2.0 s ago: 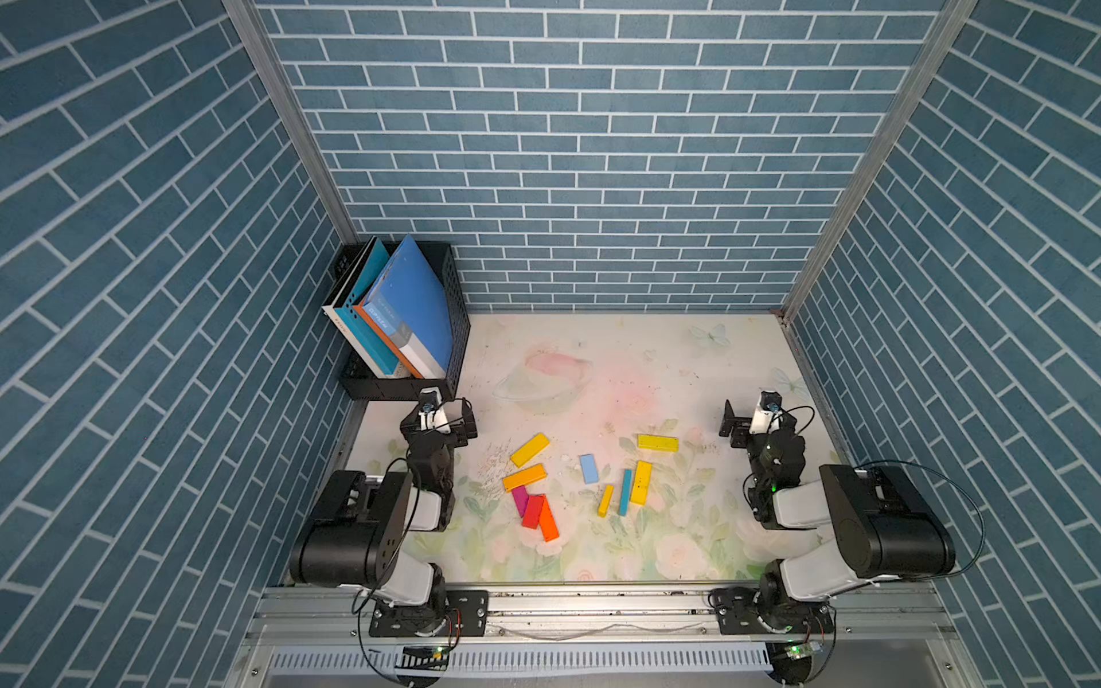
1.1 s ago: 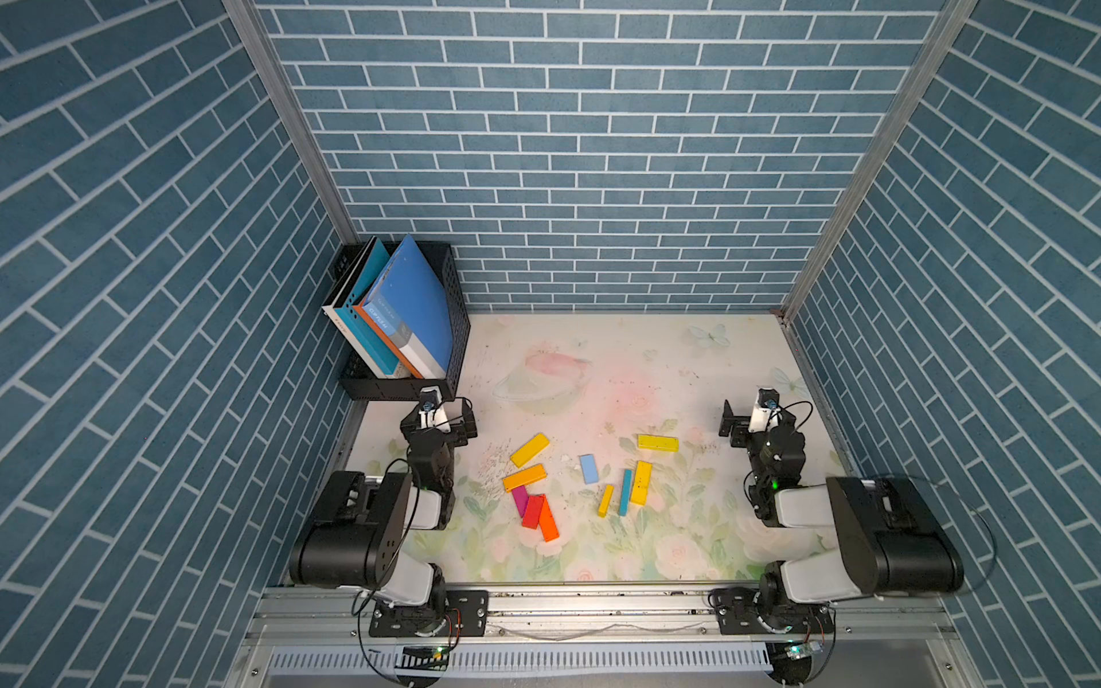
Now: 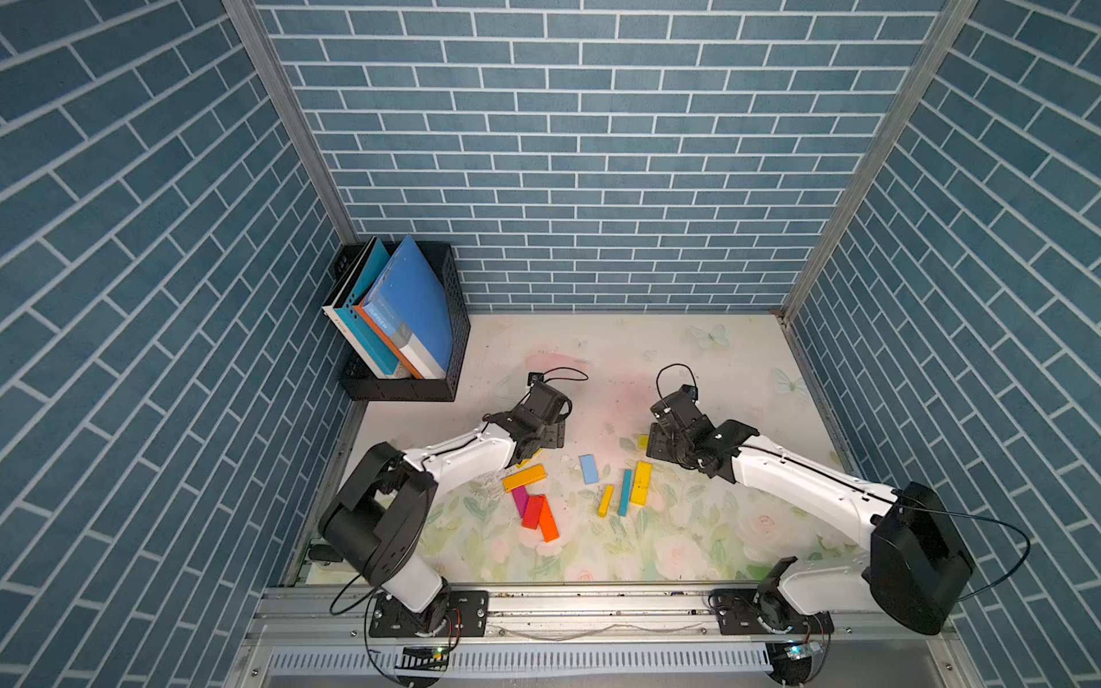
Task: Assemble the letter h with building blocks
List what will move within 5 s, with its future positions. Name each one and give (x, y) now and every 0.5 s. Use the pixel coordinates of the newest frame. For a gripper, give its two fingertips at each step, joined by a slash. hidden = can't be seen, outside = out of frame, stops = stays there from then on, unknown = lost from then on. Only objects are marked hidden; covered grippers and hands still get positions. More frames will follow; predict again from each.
yellow rectangular block: (530, 449) (530, 449) (532, 449) (550, 429) (562, 424) stops
robot's left gripper: (520, 424)/(555, 426) (517, 440)/(548, 444) (525, 446)/(541, 447) (549, 416)/(561, 416) (559, 421)/(571, 420) (555, 419)/(584, 418) (554, 423)/(578, 421) (559, 428)/(575, 426) (558, 429)/(580, 427) (525, 380)/(555, 376) (474, 398)/(504, 384)
robot's right gripper: (652, 438)/(681, 445) (649, 443)/(675, 449) (647, 437)/(668, 441) (646, 433)/(664, 437) (645, 436)/(663, 439) (631, 438)/(659, 442) (626, 437)/(652, 441) (629, 439)/(650, 442) (630, 442)/(650, 445) (604, 442)/(628, 444) (576, 471)/(600, 467)

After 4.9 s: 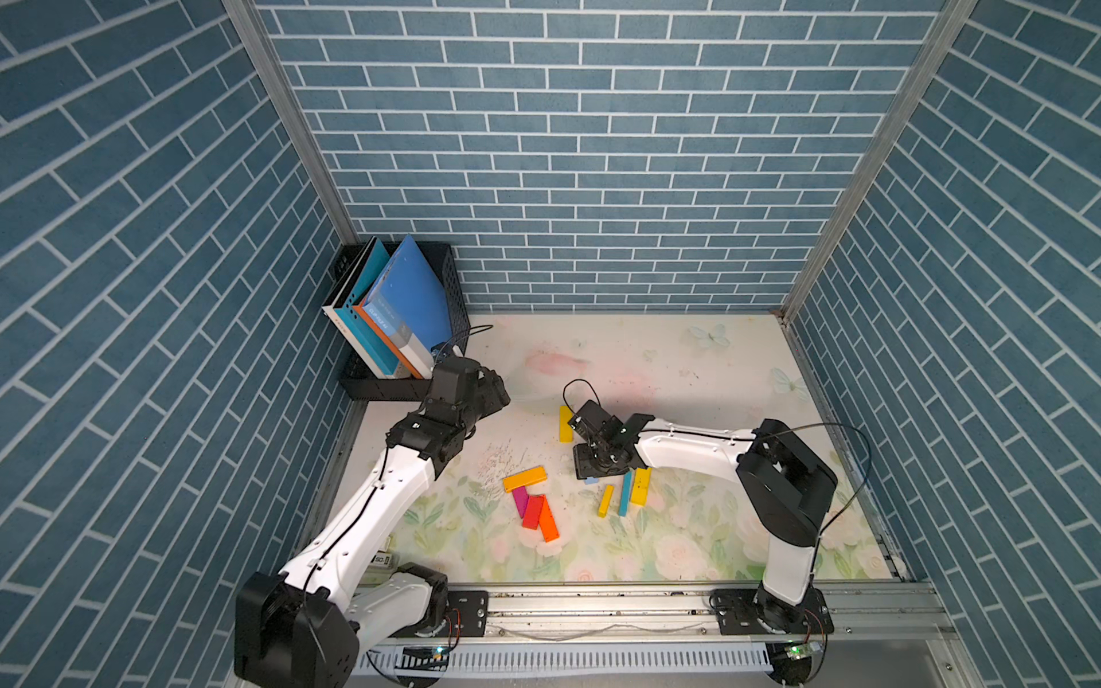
robot's left gripper: (471, 393)/(501, 379) (483, 399)/(511, 385) (488, 406)/(516, 393) (493, 415)/(521, 404) (496, 420)/(523, 410) (497, 421)/(523, 413) (498, 423)/(524, 415) (491, 425)/(516, 417) stops
robot's right gripper: (576, 467)/(600, 464) (601, 465)/(624, 462) (586, 447)/(622, 450) (591, 454)/(621, 459) (592, 455)/(625, 461) (582, 453)/(611, 457) (588, 458)/(616, 462) (578, 456)/(603, 457) (558, 449)/(583, 450) stops

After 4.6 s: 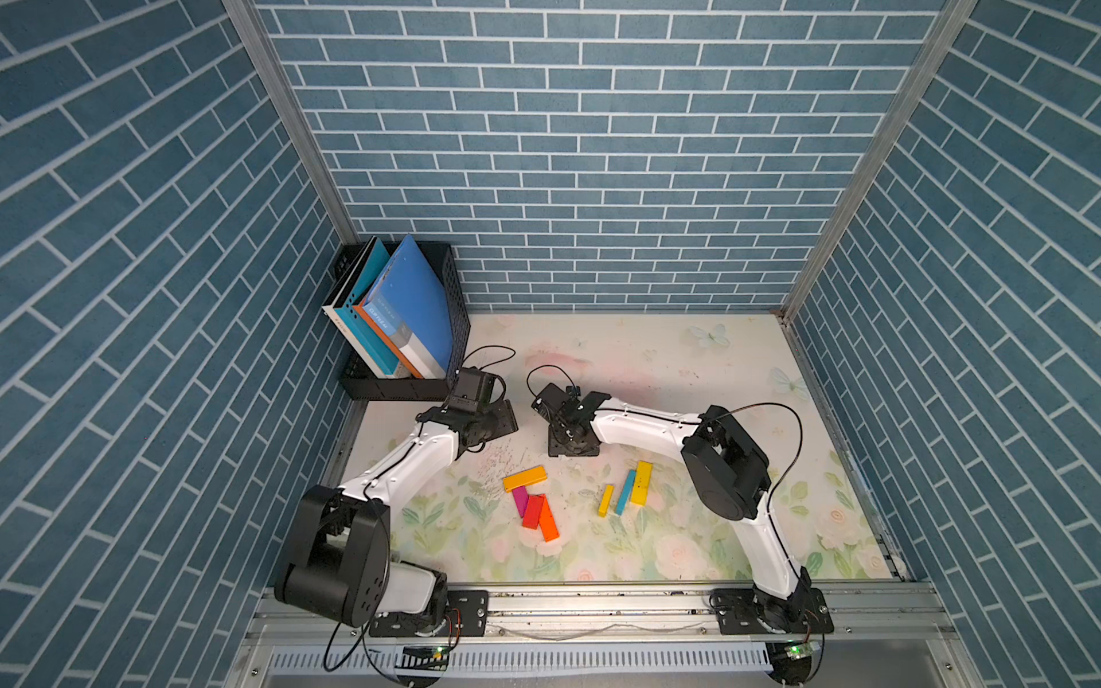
short yellow block: (606, 501) (606, 501) (606, 501) (608, 498) (611, 495) (614, 492) (614, 462) (615, 444) stops
robot's right gripper: (557, 446)/(582, 446) (559, 445)/(584, 445) (553, 443)/(588, 443) (562, 432)/(600, 433) (588, 491)/(614, 488) (610, 486)/(617, 486) (619, 448)/(625, 449) (602, 440)/(620, 442) (624, 443)/(642, 445) (610, 436)/(630, 436) (602, 447)/(625, 444)

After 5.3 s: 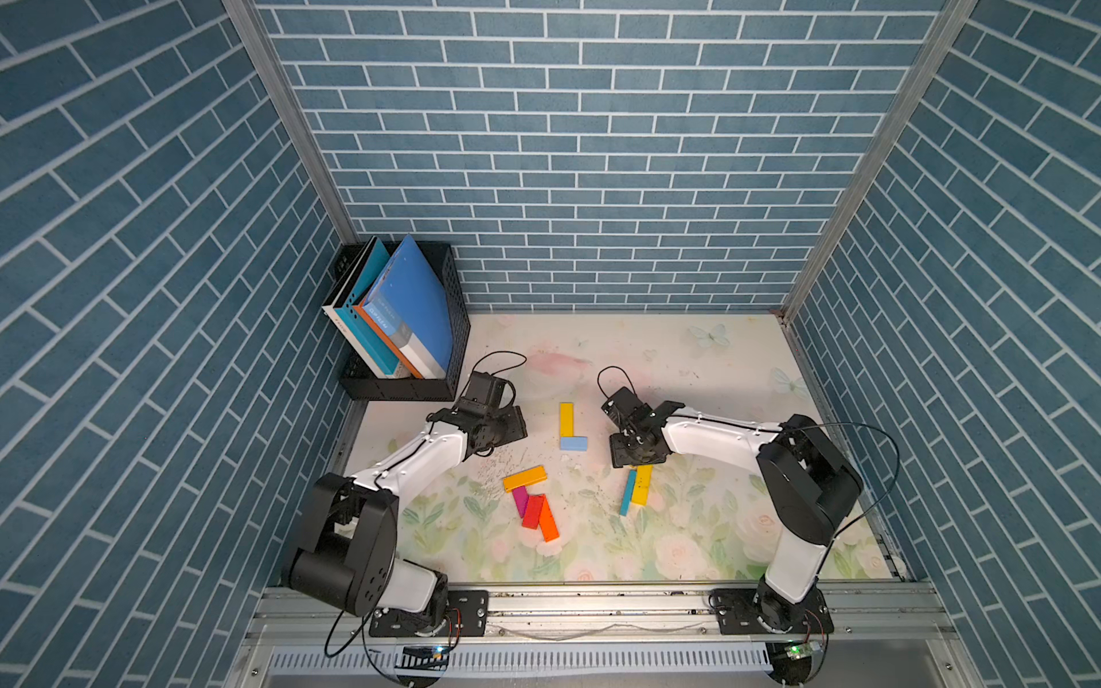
short yellow block: hidden hidden (626, 458) hidden hidden hidden hidden hidden hidden (605, 446) (602, 447)
robot's right gripper: (616, 457)/(643, 454) (609, 441)/(640, 450) (608, 436)/(637, 444) (613, 450)/(644, 456) (613, 452)/(638, 455) (598, 437)/(622, 438) (592, 444)/(617, 442) (593, 436)/(627, 438) (591, 434)/(623, 439) (586, 435)/(617, 440) (583, 438)/(614, 443)

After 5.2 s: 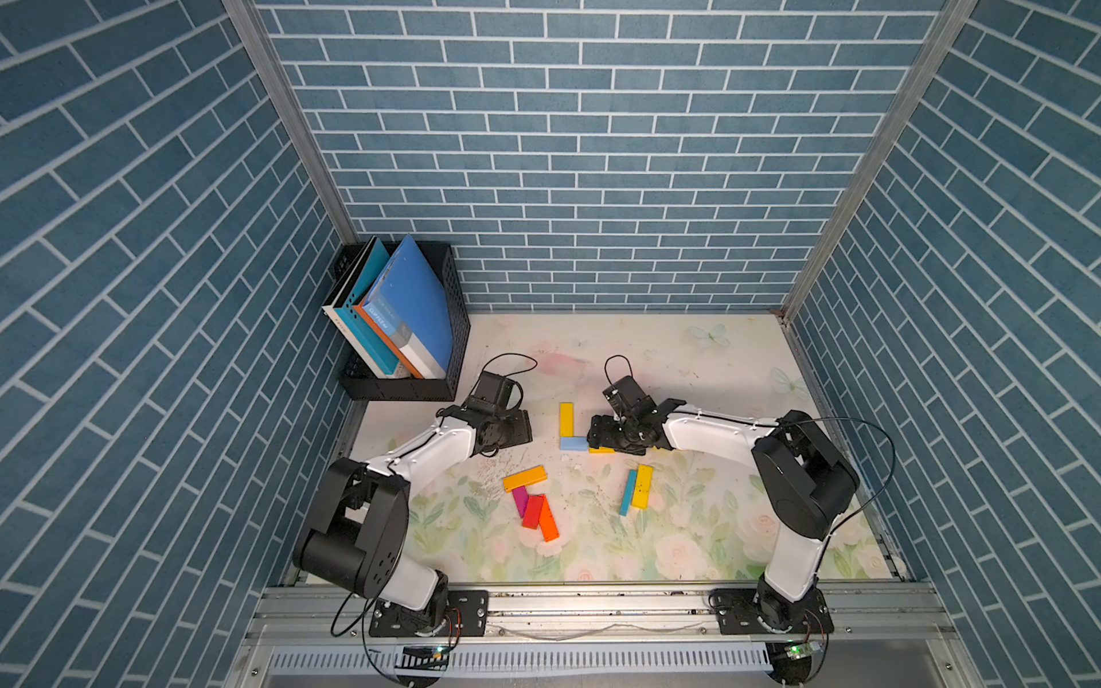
robot's left gripper: (506, 436)/(531, 430) (507, 436)/(531, 431) (507, 436)/(531, 431) (508, 437)/(532, 431) (508, 437)/(532, 431) (508, 437)/(532, 431) (508, 437)/(532, 432) (507, 444)/(533, 438) (507, 467)/(540, 469) (512, 467)/(549, 478) (504, 462)/(534, 469)
robot's right gripper: (587, 438)/(617, 443) (597, 455)/(625, 454) (596, 451)/(623, 450) (602, 430)/(629, 433) (595, 432)/(620, 441) (590, 430)/(613, 438) (589, 428)/(611, 436) (589, 425)/(614, 433) (597, 419)/(626, 426) (611, 428)/(642, 436) (618, 436)/(648, 443)

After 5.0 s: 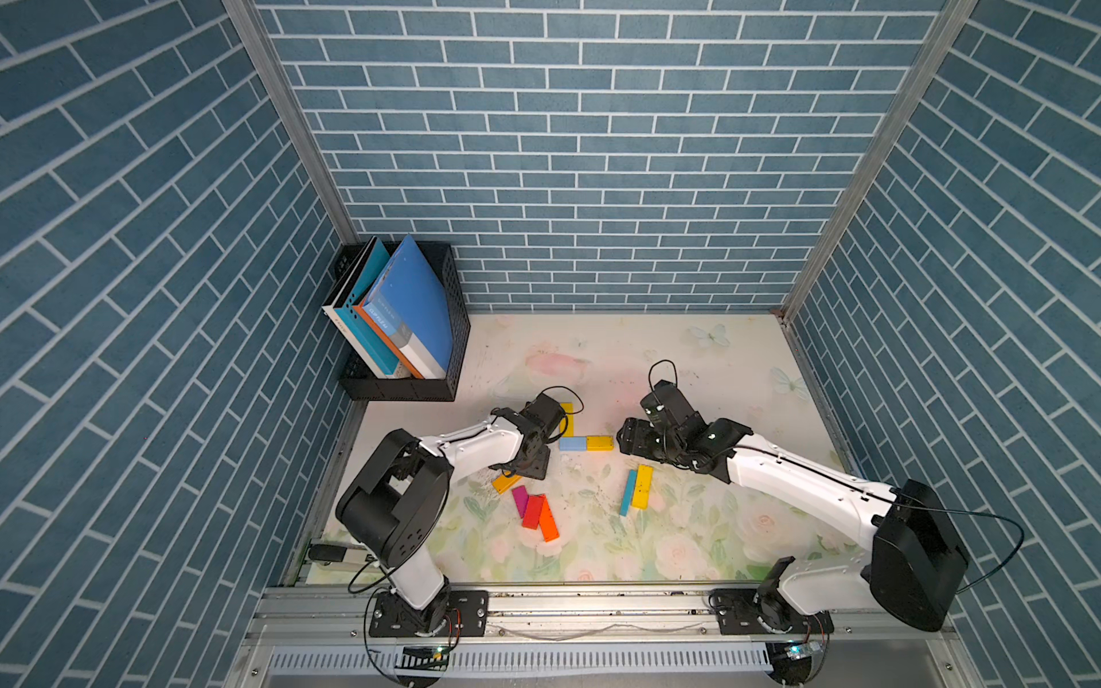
long light orange block: (513, 476) (507, 476) (509, 480) (556, 465) (565, 493) (564, 496) (564, 487) (566, 483) (566, 476) stops
robot's left gripper: (504, 462)/(534, 469) (497, 465)/(524, 465) (504, 463)/(517, 462) (564, 452)/(577, 452) (554, 478)/(586, 477) (551, 502)/(575, 503) (560, 486)/(573, 486) (563, 475)/(575, 475) (560, 466)/(573, 466) stops
robot's right gripper: (618, 436)/(648, 443) (621, 438)/(650, 445) (624, 434)/(653, 441) (627, 432)/(655, 439) (634, 436)/(663, 443) (642, 440)/(671, 447) stops

